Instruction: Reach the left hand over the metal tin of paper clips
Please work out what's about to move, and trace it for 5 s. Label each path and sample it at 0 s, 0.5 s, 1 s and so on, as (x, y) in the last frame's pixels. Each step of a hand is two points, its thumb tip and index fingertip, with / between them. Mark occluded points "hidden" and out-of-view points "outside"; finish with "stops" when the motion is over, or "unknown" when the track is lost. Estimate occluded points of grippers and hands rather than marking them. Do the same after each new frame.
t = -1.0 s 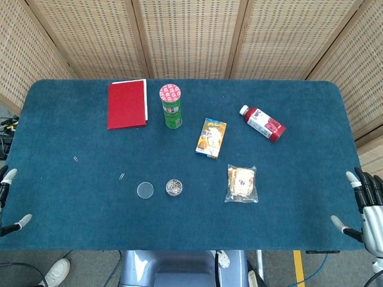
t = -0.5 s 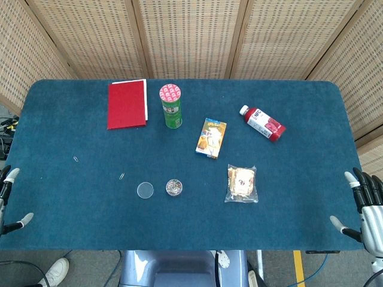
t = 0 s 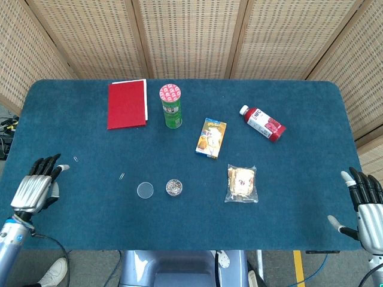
left robot hand: (56, 184)/(68, 167) (96, 176)/(107, 165) (114, 179)/(123, 169) (114, 180)/(122, 172) (117, 183)/(126, 175) (117, 181)/(124, 170) (119, 183)/(120, 169) (119, 178)/(121, 171) (119, 178)/(121, 172) (120, 179)/(121, 174) (120, 178)/(121, 176)

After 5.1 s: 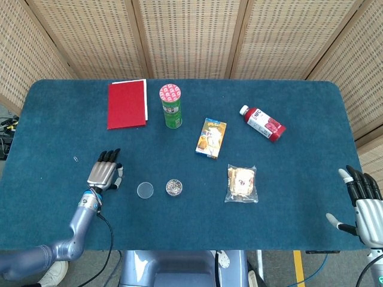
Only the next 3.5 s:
silver paper clip: (121, 176) (123, 177) (142, 174) (164, 184) (171, 187) stops
left robot hand: (120, 178)/(121, 176) (123, 178)/(123, 176) (141, 174)/(141, 172) (161, 184)/(162, 182) (167, 193)/(176, 171) (146, 184)/(155, 148) (83, 181)/(77, 137) (31, 203)/(13, 158)

